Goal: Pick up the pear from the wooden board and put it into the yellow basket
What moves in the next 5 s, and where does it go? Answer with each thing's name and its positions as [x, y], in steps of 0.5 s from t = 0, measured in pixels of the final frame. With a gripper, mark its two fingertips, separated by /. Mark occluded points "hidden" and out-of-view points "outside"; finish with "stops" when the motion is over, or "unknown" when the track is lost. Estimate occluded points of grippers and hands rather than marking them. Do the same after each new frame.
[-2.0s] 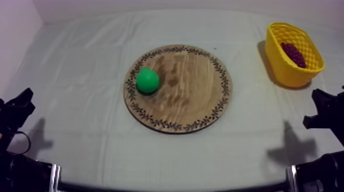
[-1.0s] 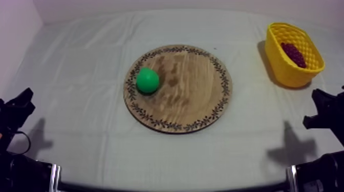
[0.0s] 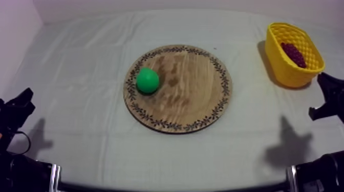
robot's right gripper: [321, 80]/[322, 79] [320, 28]/[320, 27] outside outside outside [154, 28]/[154, 28] [155, 45]/[156, 44] [135, 56]/[173, 41] [135, 68]/[172, 53] [133, 81]/[166, 66] [137, 82]/[165, 68]

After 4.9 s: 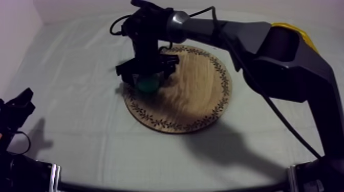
green pear: [147, 80] [149, 82] [168, 48] [228, 33] [288, 18] [305, 30] [292, 59] [289, 65] stops
robot's right gripper: [136, 83]/[167, 68] [141, 79]/[160, 69] [157, 47]/[178, 38] outside outside [298, 28]/[316, 27] [280, 50]/[306, 47] [286, 31]/[313, 29] [306, 45]/[333, 43] [318, 80]/[332, 77] [320, 95]/[321, 95]

